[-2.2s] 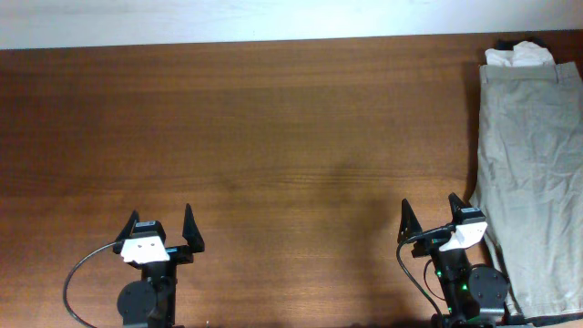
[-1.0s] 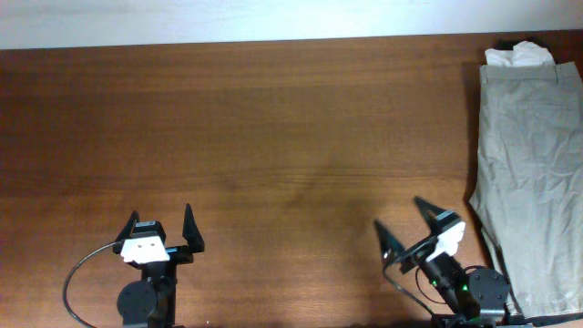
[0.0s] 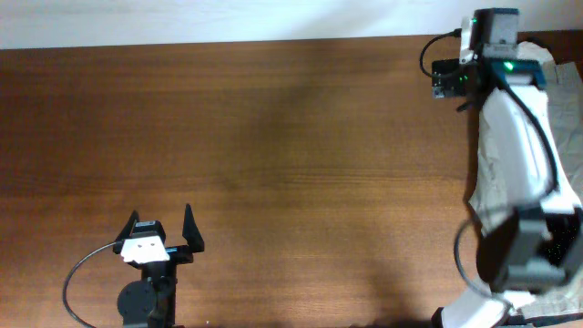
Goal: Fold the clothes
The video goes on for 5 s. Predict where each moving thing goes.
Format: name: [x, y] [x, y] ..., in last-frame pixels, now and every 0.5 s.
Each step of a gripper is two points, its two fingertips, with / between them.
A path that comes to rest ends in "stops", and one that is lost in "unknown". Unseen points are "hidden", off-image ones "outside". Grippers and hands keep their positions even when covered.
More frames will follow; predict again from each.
khaki shorts: [534, 187] [534, 187] [534, 186] [464, 175] [355, 165] [294, 185] [294, 185] [296, 182] [302, 174] stops
robot's left gripper: [138, 212]/[186, 206] [138, 212]/[186, 206] [138, 212]/[186, 206] [138, 212]/[186, 206] [138, 212]/[186, 206] [138, 212]/[186, 206] [138, 212]/[186, 206] [138, 212]/[186, 206] [138, 212]/[186, 206] [138, 212]/[186, 205] [166, 172]/[214, 181]
robot's right gripper: [444, 78]/[494, 74] [472, 109]/[505, 108] [489, 109]/[490, 109] [481, 81]/[482, 81] [240, 136]/[240, 135] [246, 146]/[286, 137] [406, 184]/[406, 184] [404, 179]/[404, 179] [414, 149]/[414, 150] [409, 110]/[450, 131] [408, 110]/[449, 131]

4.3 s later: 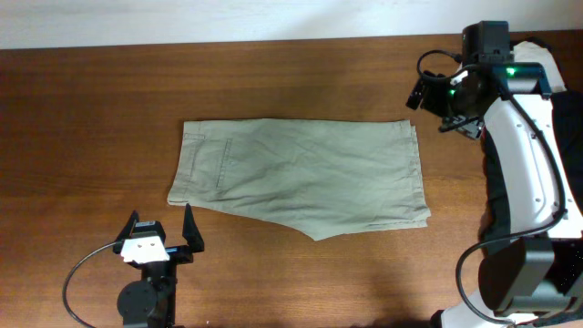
khaki shorts: [302, 174] [302, 174] [302, 174] [302, 174] [310, 175] [274, 166] [286, 156] [302, 160] [339, 161] [244, 153] [287, 152]
robot's left gripper: [138, 212]/[186, 206] [156, 199]/[206, 205] [179, 122]/[219, 127] [168, 162]/[201, 161] [202, 173]/[205, 173] [137, 139]/[137, 139] [230, 112]/[230, 112] [262, 129]/[262, 129] [275, 133]/[275, 133] [185, 107]/[185, 107] [289, 115]/[289, 115]
robot's right gripper: [411, 102]/[452, 123] [409, 110]/[450, 131] [408, 111]/[449, 132] [408, 111]/[449, 132] [408, 111]/[449, 132] [408, 111]/[449, 132] [408, 111]/[449, 132] [408, 111]/[449, 132] [408, 111]/[449, 132] [402, 105]/[442, 125] [365, 147]/[376, 150]

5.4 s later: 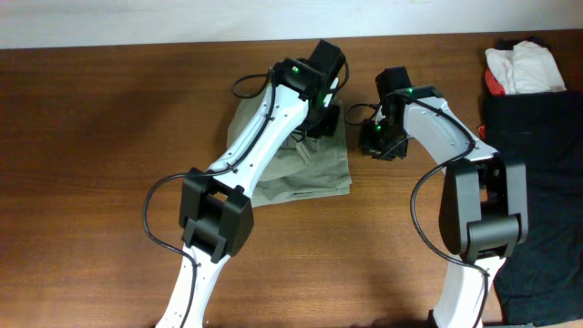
khaki shorts: [287, 152] [286, 150] [286, 150] [281, 151] [279, 151] [279, 151] [272, 136] [59, 121] [80, 92] [69, 95] [69, 95]
robot's left gripper: [319, 130]/[319, 130] [281, 132]/[299, 133] [240, 154]/[253, 153] [212, 110]/[223, 109] [245, 116]/[257, 115] [200, 135]/[238, 129] [239, 140]/[239, 140] [48, 158]/[48, 158] [91, 120]/[91, 120] [63, 138]/[71, 114] [51, 130]/[67, 86]
robot's right gripper: [363, 153]/[372, 155] [373, 141]/[377, 143] [330, 173]/[330, 173] [350, 112]/[372, 114] [336, 133]/[337, 133] [386, 95]/[426, 108] [412, 93]/[451, 110] [412, 93]/[451, 110] [412, 93]/[451, 110] [412, 93]/[451, 110] [413, 83]/[451, 100]

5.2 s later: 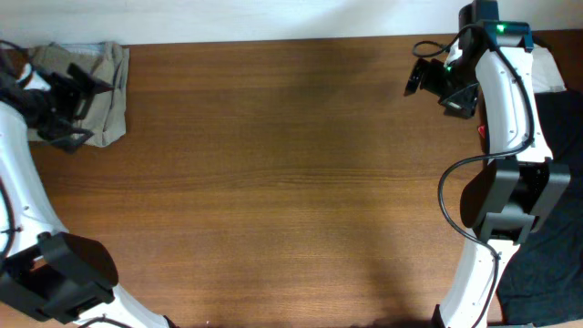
robot's left gripper: [90, 132]/[108, 89] [102, 129]/[122, 86] [102, 128]/[122, 86] [103, 128]/[122, 86] [103, 128]/[122, 86] [103, 128]/[122, 86] [103, 128]/[122, 86] [120, 214]/[161, 184] [129, 203]/[179, 195] [134, 213]/[182, 205] [134, 213]/[182, 205]
robot's right gripper: [407, 91]/[445, 109] [392, 115]/[442, 122] [394, 125]/[447, 128] [421, 189]/[474, 186] [407, 193]/[453, 187] [401, 200]/[445, 196] stops

